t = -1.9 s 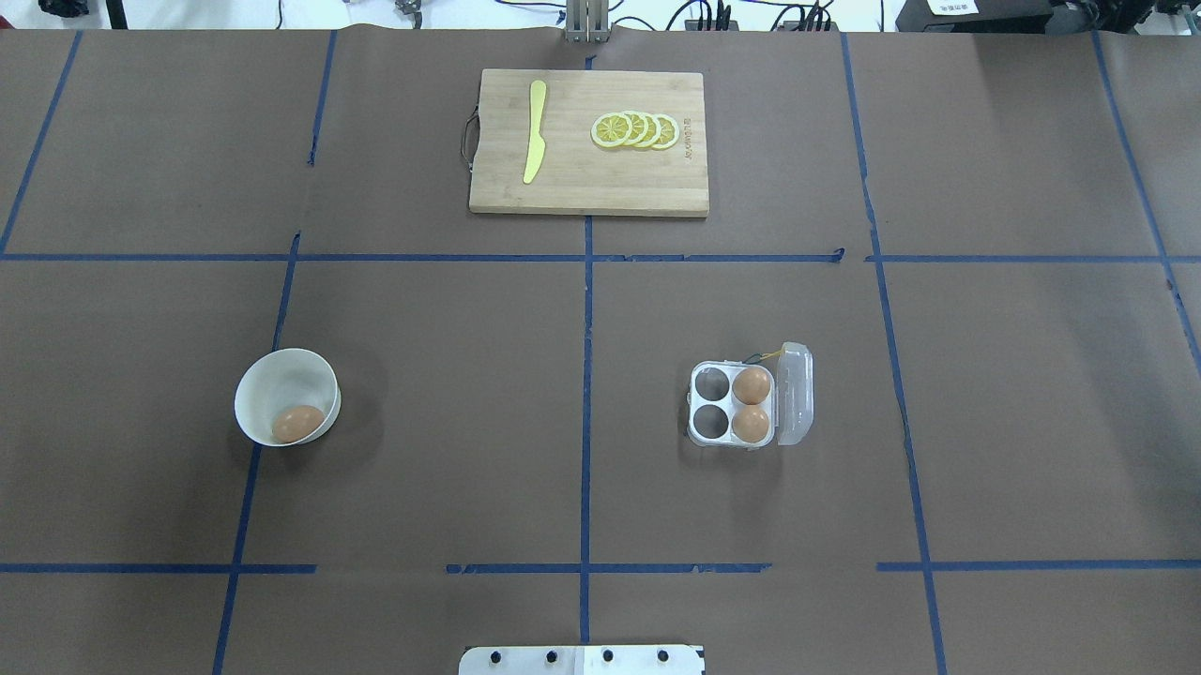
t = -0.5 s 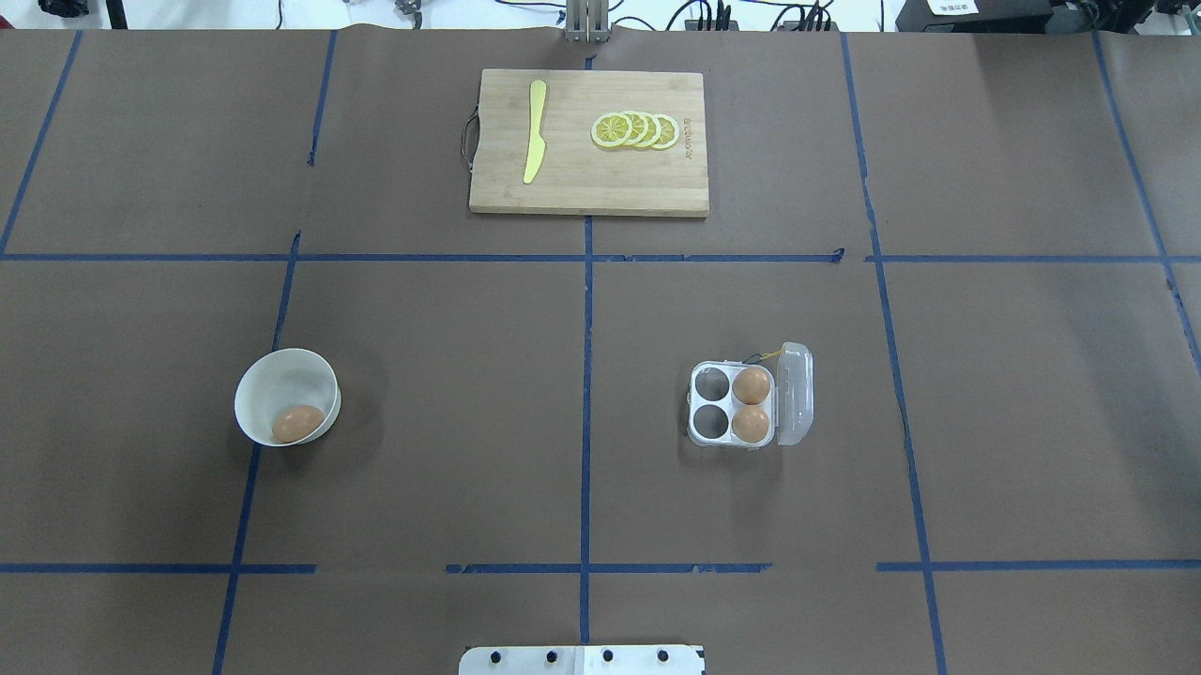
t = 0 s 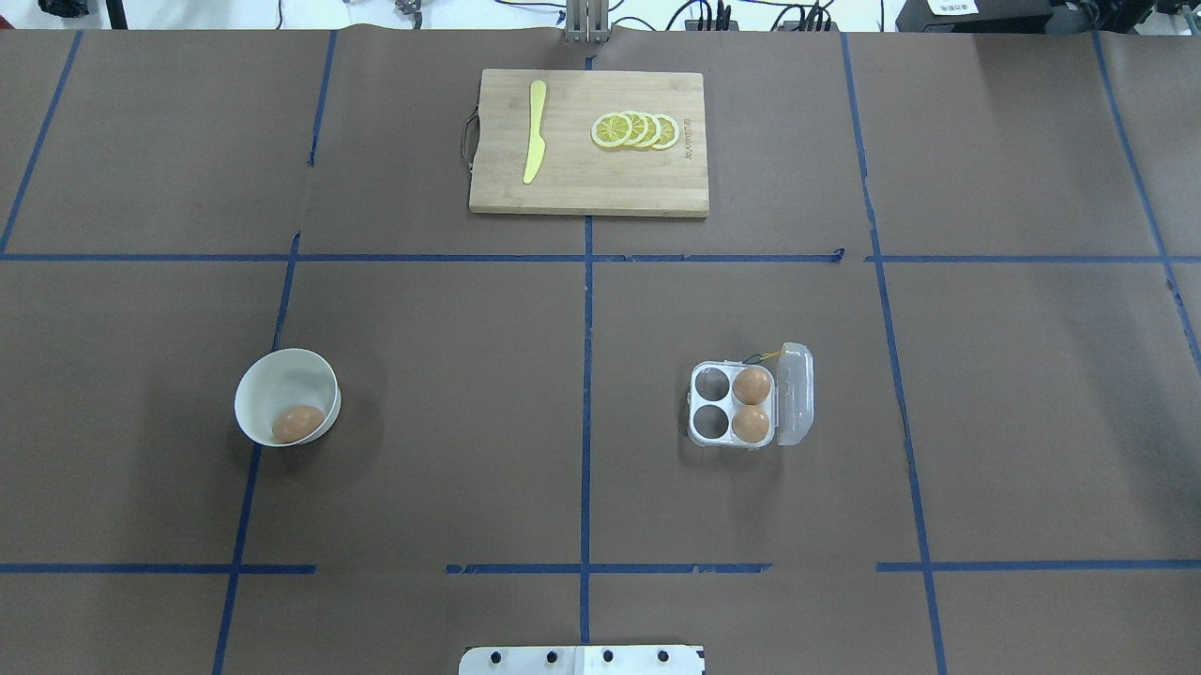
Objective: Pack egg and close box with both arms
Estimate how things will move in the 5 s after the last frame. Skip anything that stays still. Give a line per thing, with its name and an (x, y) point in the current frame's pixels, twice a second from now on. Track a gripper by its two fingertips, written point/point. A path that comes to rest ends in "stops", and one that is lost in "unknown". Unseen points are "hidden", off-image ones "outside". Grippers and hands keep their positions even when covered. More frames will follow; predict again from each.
robot's left gripper: outside (130, 290)/(164, 332) (243, 331)/(271, 377) (272, 360)/(294, 404) (281, 379)/(299, 419) (289, 392)/(306, 433) (291, 391)/(308, 432) (289, 385)/(307, 427) (290, 390)/(308, 432) (292, 398)/(309, 438) (293, 410)/(308, 447)

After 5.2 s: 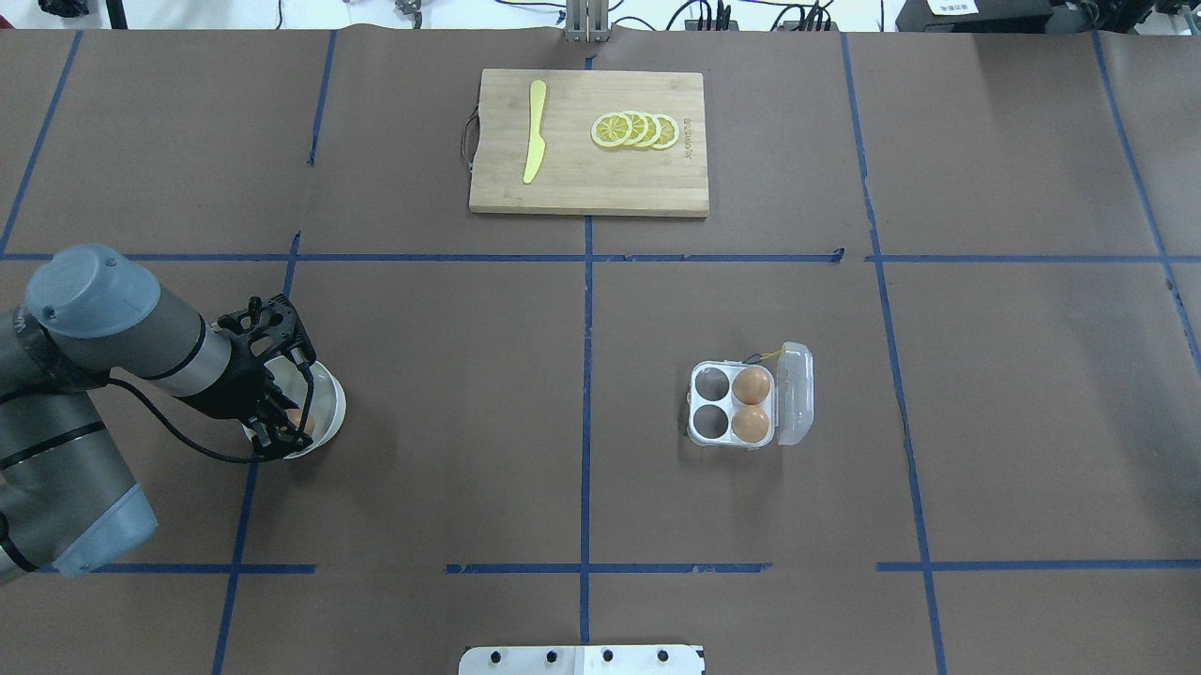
brown egg: (291, 420) (282, 417) (275, 388) (324, 361) (445, 360) (597, 398) (688, 411) (720, 403) (723, 410) (713, 422) (713, 422)
robot's left gripper: (292, 411)/(307, 446) (282, 412)/(295, 440) (270, 384)/(286, 412) (314, 353)/(334, 380) (434, 345)/(463, 364) (587, 386)/(623, 395) (681, 401)/(719, 402) (706, 391)/(744, 389) (708, 395)/(748, 393) (691, 392)/(763, 390) (648, 371)/(719, 370)

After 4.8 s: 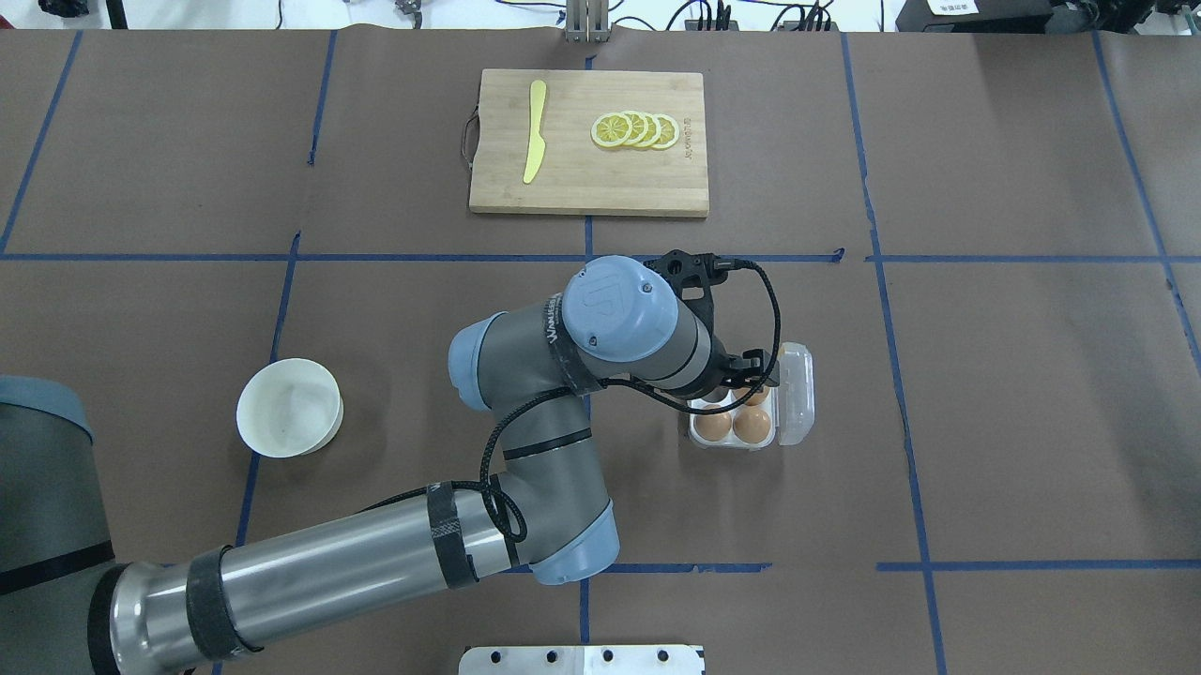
robot's left gripper: (682, 386)/(754, 384) (566, 335)/(636, 341) (313, 233)/(378, 255) (135, 194)/(197, 230) (73, 174)/(132, 216) (62, 174)/(123, 217) outside/(45, 216) outside outside outside outside
robot's right gripper: outside (1160, 277)/outside (1072, 284)/(1138, 290) (910, 336)/(978, 348) (666, 378)/(738, 397) (617, 359)/(694, 382) (759, 302)/(838, 330) (1025, 243)/(1105, 253) outside outside outside

